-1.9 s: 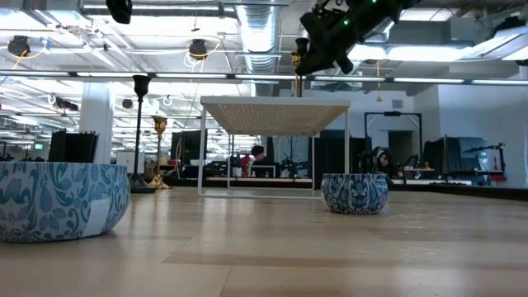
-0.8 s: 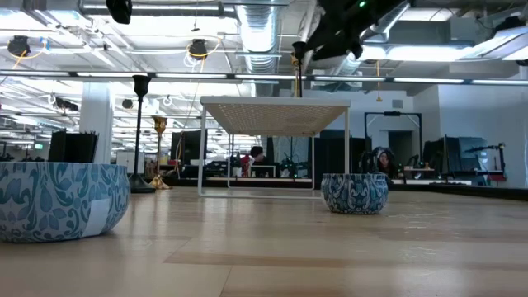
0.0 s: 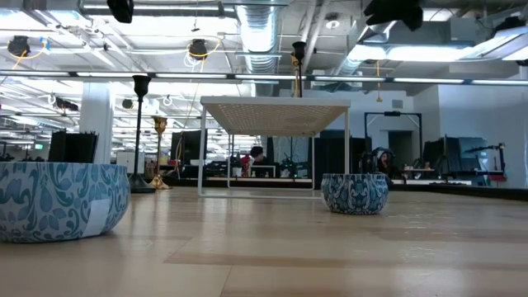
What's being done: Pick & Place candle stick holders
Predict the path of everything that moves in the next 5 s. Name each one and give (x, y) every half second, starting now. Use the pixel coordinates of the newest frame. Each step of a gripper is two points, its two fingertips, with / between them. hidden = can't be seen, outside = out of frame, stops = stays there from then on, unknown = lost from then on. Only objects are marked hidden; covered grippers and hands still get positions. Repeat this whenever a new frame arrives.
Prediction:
small blue patterned bowl: (355, 194) (355, 194) (355, 194) (355, 194) (355, 194) (355, 194) (355, 194) (358, 193) (366, 190) (358, 163) (338, 120)
right gripper: (364, 12)/(367, 23) outside outside outside outside (365, 158)/(381, 158) (359, 172)/(375, 169) (363, 184)/(377, 183) (372, 184)/(381, 183) (364, 158)/(371, 158) (346, 116)/(352, 116)

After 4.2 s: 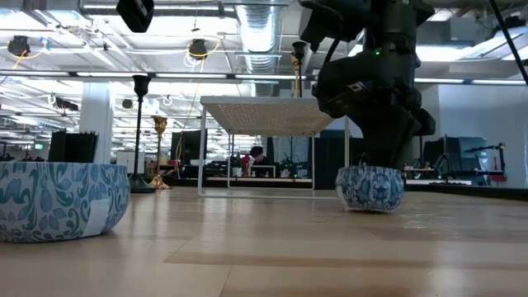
small blue patterned bowl: (370, 189) (350, 146) (330, 103) (310, 59) (311, 74) (308, 75) (303, 72) (297, 68) (304, 86) (304, 87) (303, 90)
right gripper: (375, 183)/(382, 183) (357, 141)/(363, 141) (339, 99)/(345, 99) (321, 57)/(326, 57) (320, 71)/(325, 71) (317, 72)/(322, 72) (312, 69)/(317, 69) (307, 65)/(312, 66) (316, 86)/(321, 87) stops

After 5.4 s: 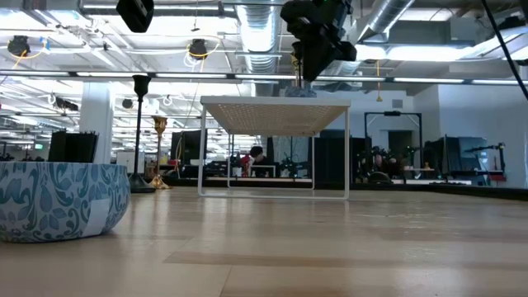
left gripper: outside outside outside outside outside (204, 8)/(204, 12) (216, 27)/(216, 31) (223, 41)/(223, 45) (225, 43)/(225, 47) (225, 46)/(225, 49) (225, 48)/(225, 51)
right gripper: (304, 79)/(310, 82) (308, 79)/(317, 83) (303, 71)/(313, 73) (301, 35)/(310, 35) (319, 8)/(324, 10) (346, 27)/(350, 30) (348, 26)/(351, 29) (355, 58)/(357, 63) (345, 71)/(347, 74) (330, 84)/(332, 87) (314, 97)/(317, 100)

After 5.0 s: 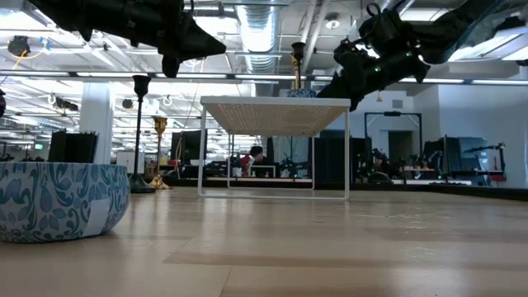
left gripper: (225, 48)/(225, 51) (228, 58)/(228, 61) (257, 80)/(256, 84) (277, 90)/(275, 93) (282, 95)/(279, 97) (282, 97)/(280, 99) (284, 91)/(282, 93) (280, 71)/(277, 73) outside outside (153, 19)/(152, 23)
right gripper: (314, 97)/(317, 100) (311, 92)/(314, 96) (330, 69)/(332, 73) (335, 66)/(337, 70) (335, 67)/(337, 71) (335, 67)/(337, 71) (335, 66)/(337, 70) (336, 63)/(338, 66) (340, 53)/(343, 56) stops

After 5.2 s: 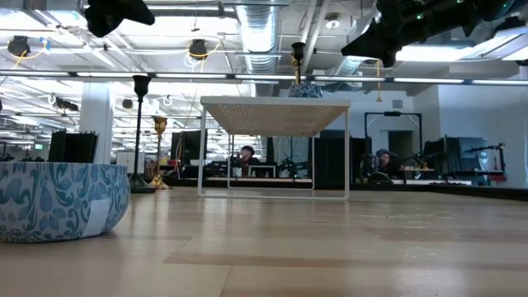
left gripper: (153, 19)/(152, 23) (160, 13)/(158, 18) (173, 24)/(171, 27) (186, 56)/(184, 59) (164, 63)/(162, 66) (144, 66)/(143, 69) (140, 75)/(138, 77) (137, 93)/(136, 96) (136, 114)/(134, 117) (133, 135)/(132, 138) (131, 156)/(129, 159)

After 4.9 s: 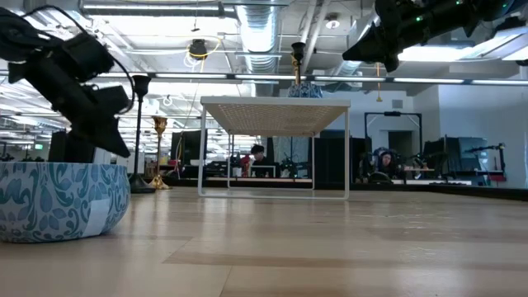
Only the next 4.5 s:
gold candlestick holder: (158, 153) (158, 153) (158, 153) (158, 153) (158, 153) (158, 153) (158, 153) (150, 140) (141, 128) (136, 111)
left gripper: (130, 154)/(127, 157) (137, 162)/(135, 165) (140, 160)/(138, 163) (148, 152)/(145, 156) (156, 144)/(153, 146) (157, 155)/(166, 154) (159, 156)/(165, 154) (150, 143)/(156, 142) (141, 131)/(146, 129) (136, 113)/(141, 112)

